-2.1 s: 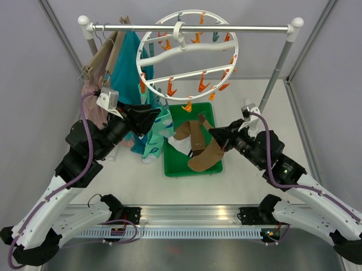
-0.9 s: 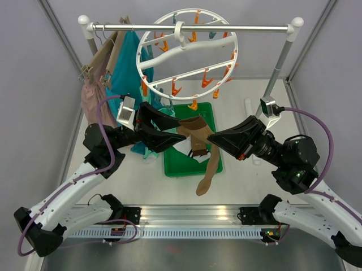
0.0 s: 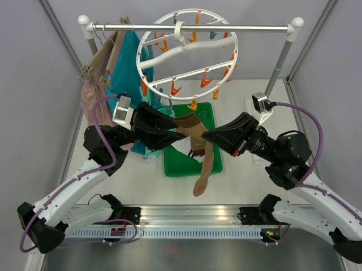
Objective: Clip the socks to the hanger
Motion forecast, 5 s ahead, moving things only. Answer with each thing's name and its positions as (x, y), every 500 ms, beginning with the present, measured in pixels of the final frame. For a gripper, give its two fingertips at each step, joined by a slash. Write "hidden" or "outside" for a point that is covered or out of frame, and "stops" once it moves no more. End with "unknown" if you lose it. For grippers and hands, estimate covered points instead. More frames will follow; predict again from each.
brown sock: (199, 148) (196, 147) (194, 142) (183, 142) (177, 144) (173, 145) (173, 146) (171, 146) (171, 146) (177, 143) (184, 140)
robot's left gripper: (186, 122)/(185, 133) (186, 127)/(185, 128) (186, 129)/(186, 129) (182, 131)/(182, 131) (177, 133)/(177, 133) (174, 133)/(174, 133) (174, 133)/(174, 133) (173, 134)/(173, 134) (173, 134)/(173, 134) (175, 135)/(175, 135) (182, 129)/(182, 129)
robot's right gripper: (202, 133)/(202, 133) (199, 132)/(199, 132) (203, 129)/(207, 123) (213, 117)/(225, 113) (202, 119)/(214, 111) (189, 119)/(200, 109) (186, 114)/(197, 105) (184, 109)/(194, 100) (184, 107)/(191, 100) (185, 103)/(190, 99) (183, 102)/(187, 99)

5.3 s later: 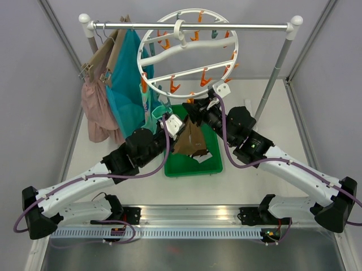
brown sock: (187, 138) (189, 136) (190, 136) (191, 135) (192, 135) (191, 134) (187, 133) (178, 129) (165, 128) (156, 128) (152, 128)
round white clip hanger: (188, 54) (186, 53) (187, 53) (187, 53) (187, 53) (186, 53) (186, 54) (186, 56) (186, 61) stops
mint patterned sock: (157, 132) (158, 132) (158, 132) (158, 132) (158, 132) (158, 132) (157, 132) (154, 130) (150, 126) (146, 123) (146, 123)
robot's left gripper: (184, 127)/(184, 127) (185, 124)/(185, 124) (187, 122)/(187, 122) (187, 120)/(187, 120) (187, 119)/(187, 119) (185, 115)/(185, 115) (186, 115)/(186, 115) (176, 109)/(176, 109) (152, 103)/(152, 103) (140, 102)/(140, 102) (140, 105)/(140, 105)
robot's right gripper: (184, 103)/(189, 100) (186, 102)/(191, 100) (186, 103)/(191, 100) (186, 103)/(191, 100) (187, 102)/(191, 100) (187, 102)/(191, 99) (184, 103)/(193, 98) (191, 108)/(206, 101) (194, 129)/(207, 123) (192, 148)/(201, 144) (191, 152)/(199, 149)

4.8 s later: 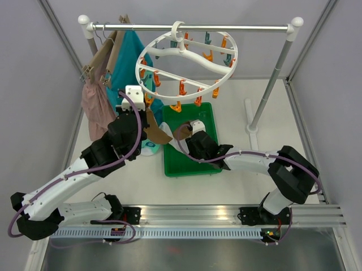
brown sock: (154, 129) (148, 126) (151, 128) (175, 127) stops
brown sock: (189, 134) (188, 134) (188, 134) (192, 133) (193, 139) stops
round white clip hanger: (187, 65) (188, 61) (188, 60) (189, 56) stops
mint patterned sock: (146, 123) (146, 124) (147, 124) (151, 129) stops
robot's left gripper: (138, 103)/(138, 103) (143, 107)/(143, 107) (146, 107)/(146, 107) (150, 112)/(155, 114) (182, 130)/(185, 135) (194, 147)/(198, 152) (197, 145)/(202, 150) (201, 145)/(206, 151) (203, 145)/(207, 149) (204, 145)/(206, 147) (201, 140)/(207, 148)
robot's right gripper: (191, 151)/(200, 147) (192, 151)/(198, 149) (195, 149)/(195, 149) (196, 139)/(196, 139) (204, 137)/(204, 137) (203, 135)/(203, 135) (203, 133)/(203, 133) stops

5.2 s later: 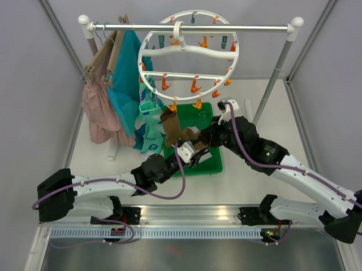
brown sock: (195, 139) (197, 143) (199, 148) (199, 151) (197, 151) (196, 150) (194, 150) (192, 150) (190, 149) stops
robot's left gripper: (202, 139)/(208, 146) (205, 140)/(206, 141) (205, 140)/(205, 140) (202, 141)/(202, 141) (200, 142)/(200, 142) (197, 142)/(197, 142) (196, 142)/(196, 142) (192, 140)/(192, 140) stops
robot's right gripper: (202, 131)/(202, 131) (202, 131)/(202, 131) (202, 131)/(202, 131) (200, 130)/(205, 129) (206, 125)/(216, 123) (216, 115)/(229, 110) (205, 120)/(215, 109) (195, 121)/(204, 109) (192, 114)/(200, 102) (191, 110)/(200, 98) (193, 111)/(202, 100)

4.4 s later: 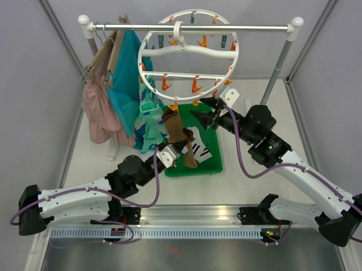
brown sock: (189, 148) (189, 148) (189, 148) (189, 148) (189, 148) (189, 148) (190, 147) (193, 145) (195, 137) (196, 134) (196, 133)
robot's left gripper: (189, 140)/(189, 140) (189, 140)/(189, 140) (189, 140)/(189, 140) (189, 140)/(189, 140) (189, 139)/(189, 139) (188, 139)/(188, 139) (188, 139)/(188, 139) (194, 137)/(194, 137) (194, 125)/(194, 125) (195, 123)/(195, 123) (195, 121)/(195, 121)
robot's right gripper: (191, 110)/(200, 99) (193, 111)/(202, 99) (195, 113)/(204, 101) (197, 113)/(205, 102) (193, 110)/(201, 98) (192, 105)/(200, 95) (192, 102)/(196, 97) (188, 106)/(192, 101) (190, 104)/(195, 100) stops

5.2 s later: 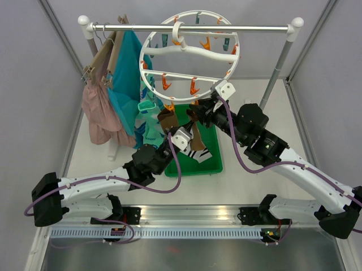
brown sock: (196, 132) (196, 131) (196, 130) (197, 129) (196, 129) (196, 129) (197, 129) (193, 128) (175, 127) (157, 126) (149, 124)
round white clip hanger: (189, 56) (190, 56) (190, 56) (190, 56) (190, 56) (189, 55) (190, 56) (190, 57) (187, 62) (184, 65) (181, 66)
mint patterned sock: (150, 129) (150, 129) (150, 129) (150, 129) (150, 128) (150, 128) (152, 129) (151, 129) (147, 125) (141, 118) (143, 113)
robot's left gripper: (194, 120)/(194, 120) (194, 119)/(194, 119) (195, 118)/(195, 118) (194, 116)/(194, 116) (193, 115)/(193, 115) (194, 115)/(194, 115) (195, 114)/(195, 114) (193, 113)/(193, 113) (166, 108)/(166, 108) (140, 102)/(140, 102) (132, 98)/(132, 98)
robot's right gripper: (190, 104)/(195, 101) (191, 105)/(195, 101) (190, 104)/(194, 101) (190, 104)/(194, 100) (190, 103)/(195, 100) (190, 103)/(194, 100) (191, 103)/(196, 99) (190, 107)/(203, 98) (199, 123)/(211, 113) (194, 139)/(205, 133) (193, 152)/(203, 148)

